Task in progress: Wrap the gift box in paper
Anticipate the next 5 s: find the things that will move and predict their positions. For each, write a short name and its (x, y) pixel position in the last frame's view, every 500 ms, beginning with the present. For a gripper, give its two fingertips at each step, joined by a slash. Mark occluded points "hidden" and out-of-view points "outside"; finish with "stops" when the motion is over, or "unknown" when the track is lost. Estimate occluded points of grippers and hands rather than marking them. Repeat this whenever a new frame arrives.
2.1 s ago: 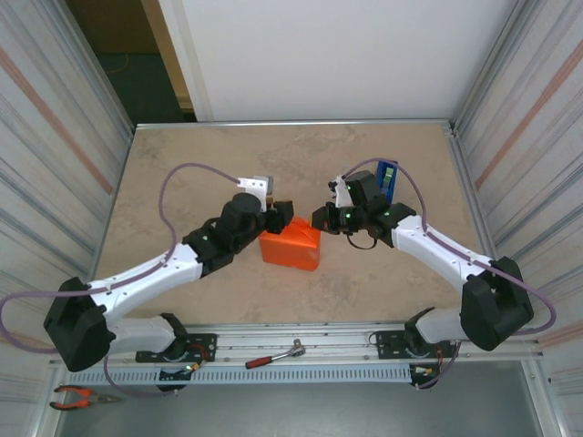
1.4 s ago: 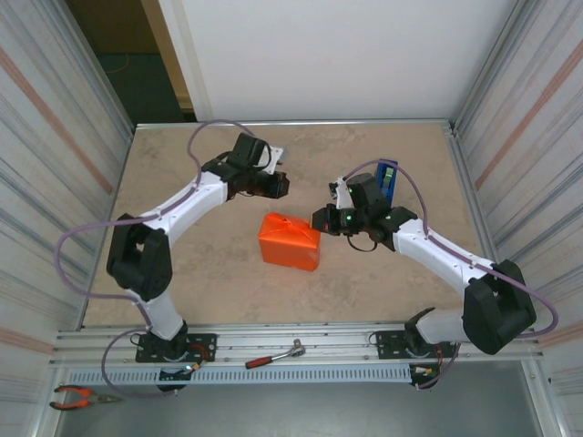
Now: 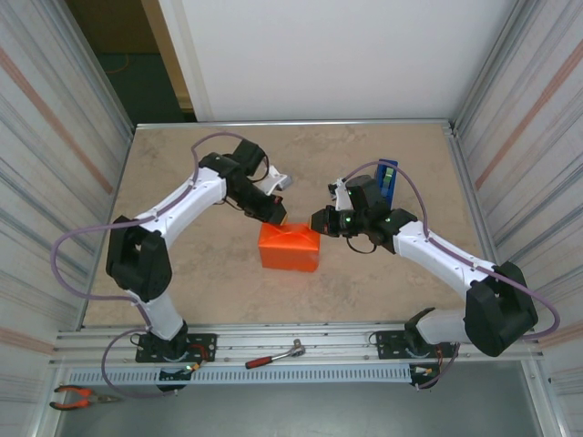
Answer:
robot's left gripper: (285, 222)/(285, 222) (285, 229)/(286, 229) (284, 240)/(284, 240) (283, 240)/(284, 241) (284, 241)/(284, 241) (283, 236)/(283, 236) (286, 254)/(286, 254) (286, 255)/(286, 255) (287, 255)/(287, 255) (288, 236)/(288, 236) (286, 244)/(286, 244)
robot's right gripper: (309, 224)/(309, 224) (309, 225)/(309, 225) (307, 226)/(307, 226) (298, 215)/(298, 215) (292, 242)/(292, 242) (292, 242)/(292, 242) (292, 240)/(292, 240) (293, 240)/(293, 240) (293, 246)/(293, 246) stops

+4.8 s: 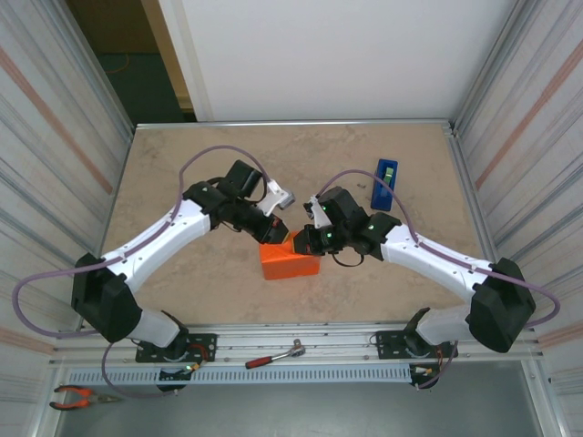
robot's right gripper: (293, 247)/(293, 247) (293, 247)/(293, 247) (302, 226)/(302, 226) (306, 231)/(306, 231) (310, 236)/(310, 236) (310, 239)/(310, 239) (349, 194)/(355, 198) (402, 180)/(408, 191) (392, 177)/(397, 187) (389, 179)/(392, 187) (387, 182)/(389, 187)

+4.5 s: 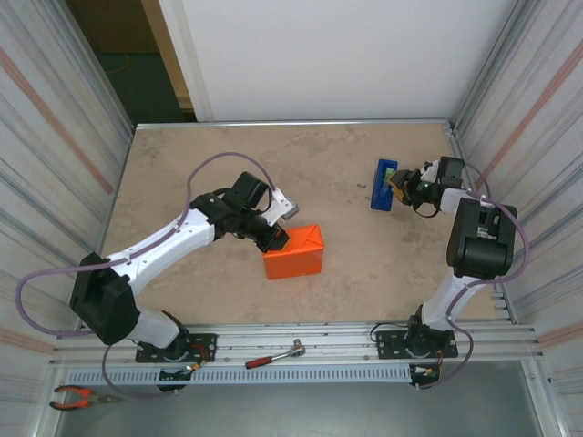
piece of clear tape: (385, 189) (385, 189) (385, 189) (385, 189) (385, 189) (385, 189) (385, 193) (383, 200) (383, 205) (383, 208) (378, 207)
robot's right gripper: (389, 179)/(392, 188) (386, 182)/(389, 187) (385, 182)/(387, 187) (387, 184)/(388, 188) (388, 187)/(388, 187) (387, 177)/(387, 177) (386, 186)/(386, 186) (385, 196)/(385, 196) (386, 204)/(386, 204) (385, 209)/(385, 209) (378, 205)/(378, 205)

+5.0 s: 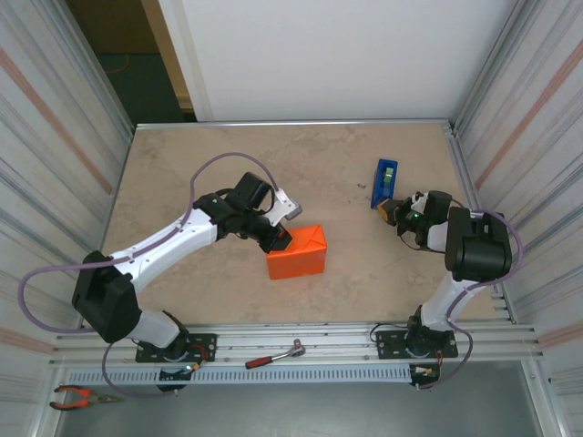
piece of clear tape: (378, 207) (378, 208) (370, 216) (343, 206) (321, 215) (308, 230) (302, 232) (300, 235) (300, 237) stops
robot's right gripper: (378, 205)/(378, 205) (378, 206)/(378, 206) (371, 214)/(371, 214) (355, 196)/(355, 196) (319, 215)/(319, 215) (309, 231)/(309, 231) (304, 235)/(304, 235) (301, 235)/(301, 235) (302, 240)/(302, 240) stops

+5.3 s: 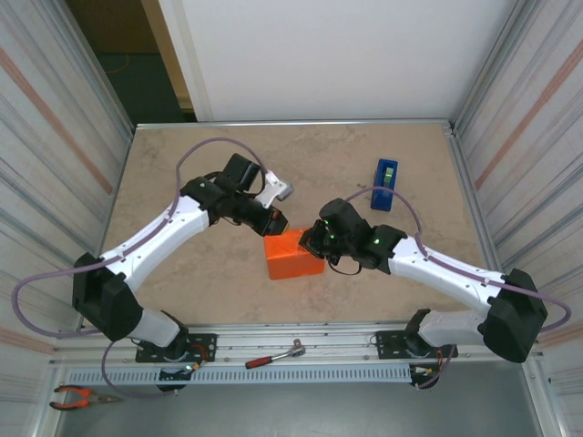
robot's left gripper: (287, 228)/(287, 228) (300, 231)/(300, 232) (301, 234)/(301, 234) (302, 236)/(302, 236) (294, 231)/(294, 231) (292, 248)/(292, 248) (293, 252)/(293, 252) stops

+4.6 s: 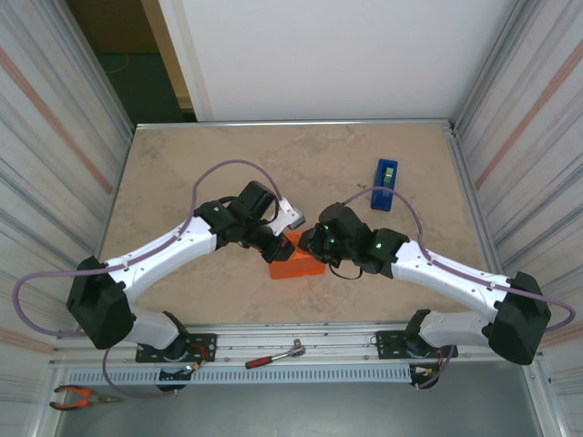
robot's left gripper: (293, 253)/(293, 253) (294, 252)/(294, 252) (294, 252)/(294, 252) (294, 252)/(294, 252) (294, 252)/(294, 252) (294, 251)/(294, 252) (294, 251)/(294, 252) (294, 251)/(294, 251) (294, 250)/(294, 250) (285, 231)/(285, 231) (290, 247)/(290, 247)
robot's right gripper: (301, 243)/(304, 245) (299, 241)/(306, 245) (298, 240)/(306, 245) (303, 242)/(306, 244) (303, 241)/(307, 244) (315, 241)/(319, 244) (305, 235)/(305, 235) (299, 229)/(299, 229) (296, 236)/(296, 236) stops

